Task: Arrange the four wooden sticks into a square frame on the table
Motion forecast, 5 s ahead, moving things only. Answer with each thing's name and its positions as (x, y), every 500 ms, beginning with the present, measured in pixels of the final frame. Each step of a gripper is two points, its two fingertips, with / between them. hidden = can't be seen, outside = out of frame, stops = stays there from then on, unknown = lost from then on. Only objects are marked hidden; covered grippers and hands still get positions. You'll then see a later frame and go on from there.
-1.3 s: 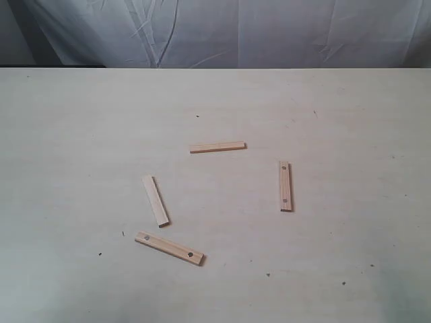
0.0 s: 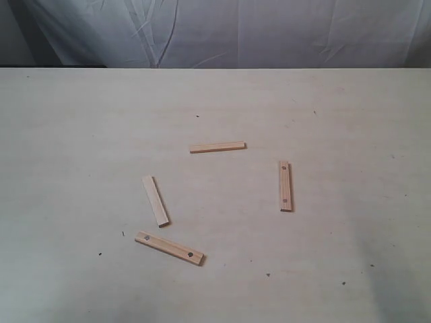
wooden stick with two dots: (286, 186) (286, 186) (286, 186) (286, 186) (286, 186) (286, 186) (286, 186) (270, 165) (254, 144) (245, 153) (242, 159)
robot's right gripper: outside outside outside (380, 125)/(380, 125) (285, 159)/(289, 159) (275, 185)/(299, 187) (275, 189)/(298, 191) (282, 192)/(295, 192) (247, 146)/(260, 146) (233, 165)/(245, 165) (234, 165)/(246, 164)

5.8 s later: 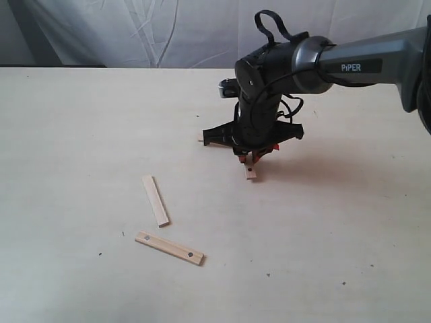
plain wooden stick: (156, 201) (156, 201) (156, 201) (156, 201) (156, 201) (156, 201) (156, 201) (155, 201) (153, 201) (172, 182) (191, 163)
robot's left gripper: outside outside outside outside outside (43, 148)/(43, 148) (148, 170)/(149, 170) (142, 201)/(173, 199) (149, 206)/(169, 205) (156, 189)/(169, 189) (188, 149)/(201, 149)
robot's right gripper: (243, 160)/(254, 160) (238, 157)/(263, 157) (347, 146)/(347, 146) (390, 157)/(390, 157) (388, 151)/(388, 151) (387, 150)/(388, 150) (385, 147)/(386, 147) (382, 144)/(382, 144) (378, 144)/(379, 144) stops

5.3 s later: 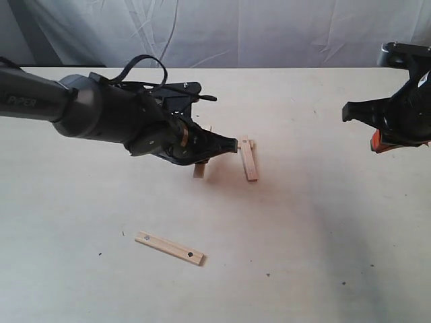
wooden stick with two dots: (170, 248) (170, 248) (170, 248) (170, 248) (170, 248) (170, 248) (170, 248) (170, 248) (170, 247) (179, 220) (206, 172)
robot's left gripper: (199, 154)/(211, 154) (203, 159)/(215, 160) (205, 152)/(216, 153) (203, 157)/(214, 158) (197, 153)/(214, 153) (130, 115)/(130, 115) (49, 109)/(50, 109) (43, 107)/(43, 107) (45, 104)/(45, 104) (45, 100)/(46, 100) (47, 99)/(47, 99)
robot's right gripper: (374, 147)/(375, 147) (372, 147)/(373, 147) (363, 148)/(364, 148) (363, 146)/(363, 147) (362, 146)/(363, 146) (316, 160)/(317, 160) (191, 224)/(192, 223) (157, 263)/(172, 240) (158, 259)/(172, 236) (165, 258)/(172, 245) (221, 165)/(223, 152)

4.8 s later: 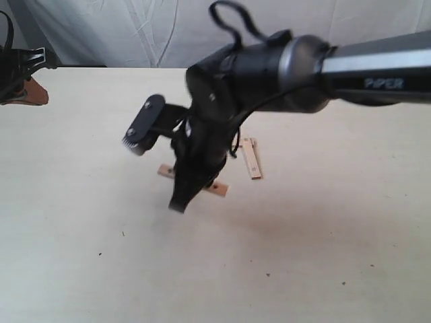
wooden stick with two dots: (193, 180) (226, 159) (223, 161) (225, 164) (227, 166) stops
robot's left gripper: (46, 100)/(46, 99) (47, 102)/(48, 102) (49, 100)/(49, 100) (49, 99)/(49, 99) (49, 99)/(49, 99) (119, 106)/(119, 106) (82, 95)/(83, 96) outside/(0, 73) outside stops
robot's right gripper: (190, 191)/(196, 179) (224, 169)/(225, 157) (221, 171)/(222, 159) (226, 175)/(226, 164) (222, 173)/(226, 145) (294, 127)/(294, 127) (384, 130)/(385, 130) outside outside outside outside

